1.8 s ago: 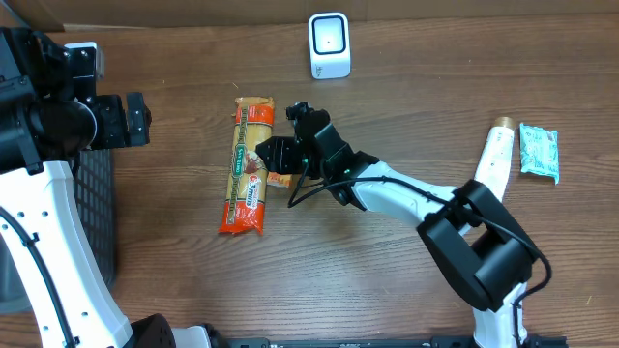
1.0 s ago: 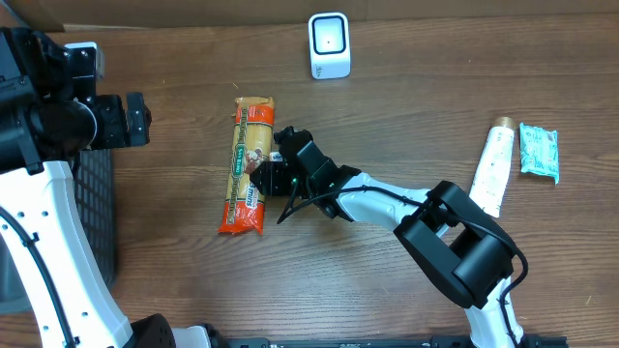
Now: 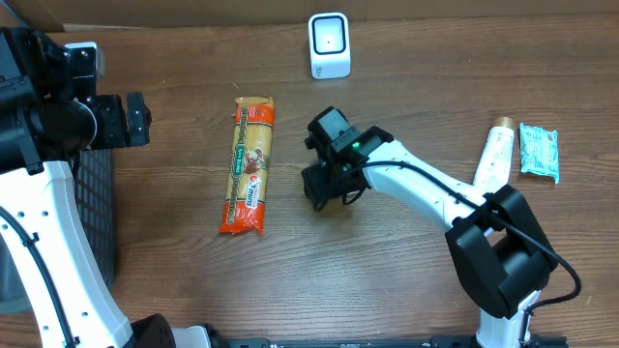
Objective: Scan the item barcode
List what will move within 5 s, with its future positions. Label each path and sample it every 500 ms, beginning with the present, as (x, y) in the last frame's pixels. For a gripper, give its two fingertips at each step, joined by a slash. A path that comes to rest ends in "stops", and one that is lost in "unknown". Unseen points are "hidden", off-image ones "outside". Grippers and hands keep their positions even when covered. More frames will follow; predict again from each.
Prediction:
small orange tissue pack: hidden hidden (357, 161) (357, 161) (356, 161) (349, 154) (353, 123) (354, 111) (342, 94) (358, 68) (361, 41)
robot's right gripper: (308, 195)/(333, 186) (338, 195)/(364, 188) (371, 151)/(396, 154) (352, 154)/(372, 163) (359, 165)/(360, 165) (349, 155)/(350, 155) (353, 133)/(353, 133) (358, 114)/(358, 114) (355, 89)/(355, 89) (357, 113)/(357, 113) outside

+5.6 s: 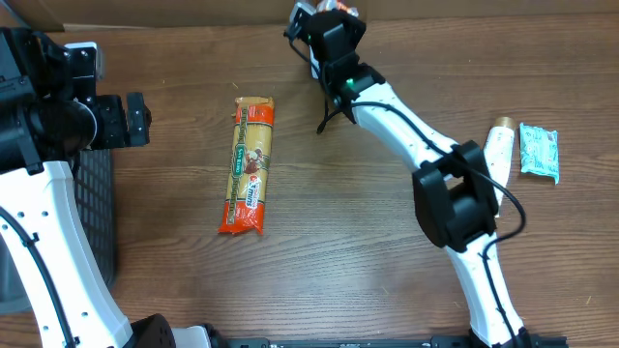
small orange tissue pack: (338, 13) (330, 23) (333, 27) (350, 38) (368, 49) (386, 60) (418, 106) (450, 152) (462, 170) stops
robot's right gripper: (342, 16)/(342, 16) (336, 25)/(336, 24) (342, 28)/(342, 27) (341, 25)/(341, 25) (338, 23)/(339, 22) (394, 66)/(395, 65) (453, 145)/(454, 145) (453, 166)/(474, 170) (415, 105)/(444, 110) (293, 141)/(319, 142) (257, 162)/(279, 164)

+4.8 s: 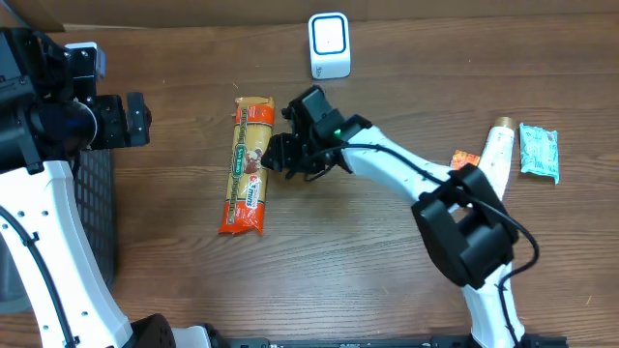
spaghetti packet with orange ends: (249, 165) (249, 165) (243, 167) (312, 165) (368, 159) (361, 167) (345, 184) (322, 203) stops
robot's right gripper: (264, 162)/(287, 163) (250, 165)/(270, 167) (255, 171)/(257, 172) (305, 169)/(305, 169) (374, 162)/(374, 162) (368, 167)/(368, 167) (350, 184)/(350, 184) (296, 239)/(319, 223) (326, 180)/(367, 169) (329, 215)/(360, 209) (322, 219)/(349, 213)

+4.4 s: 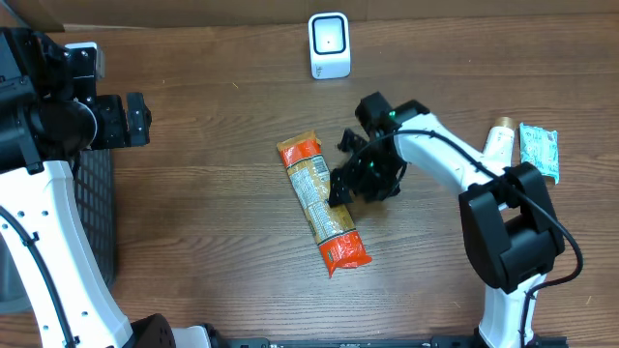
spaghetti packet with orange ends: (322, 203) (322, 203) (322, 203) (315, 203) (327, 199) (340, 194) (337, 194) (319, 205) (319, 205) (331, 199) (331, 192)
robot's right gripper: (332, 207)/(364, 201) (322, 220)/(350, 213) (325, 210)/(356, 201) (319, 213)/(338, 213) (320, 211)/(321, 212) (362, 183)/(364, 182) (334, 212)/(342, 207) (320, 226)/(348, 206) (301, 234)/(326, 209) (334, 226)/(349, 210) (346, 208)/(349, 206)

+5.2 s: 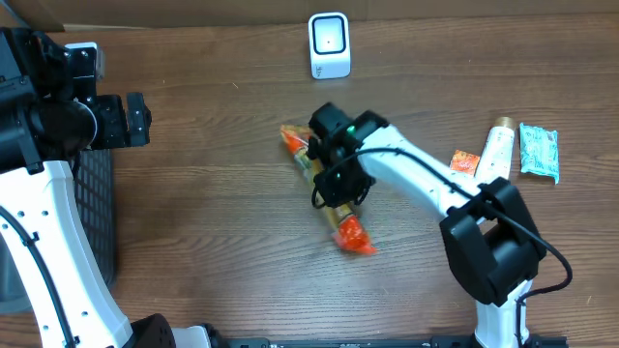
spaghetti packet with orange ends: (325, 189) (325, 135) (356, 91) (355, 77) (360, 44) (360, 30) (356, 35) (356, 43) (398, 59) (469, 79) (447, 131)
robot's right gripper: (332, 204)/(335, 202) (329, 156)/(330, 156) (364, 113)/(364, 113) (359, 132)/(361, 132) (361, 26)/(365, 24) (358, 39)/(360, 37) (362, 49)/(364, 47) (368, 57)/(369, 55) (386, 53)/(389, 50) (471, 92)/(475, 93) (443, 142)/(445, 143)

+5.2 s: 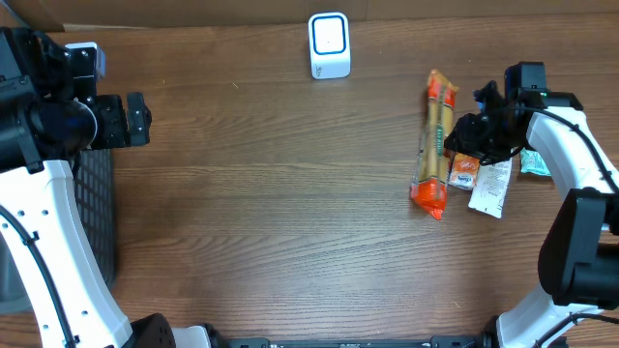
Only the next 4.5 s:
spaghetti packet with orange ends: (435, 144) (428, 145) (422, 146) stops
robot's right gripper: (446, 145)/(463, 150) (463, 116)/(485, 123) (452, 105)/(476, 110) (437, 93)/(493, 92) (478, 112)/(546, 108) (479, 109)/(550, 96) (454, 180)/(512, 167) (444, 202)/(496, 191) (451, 200)/(504, 191) (451, 200)/(504, 191)

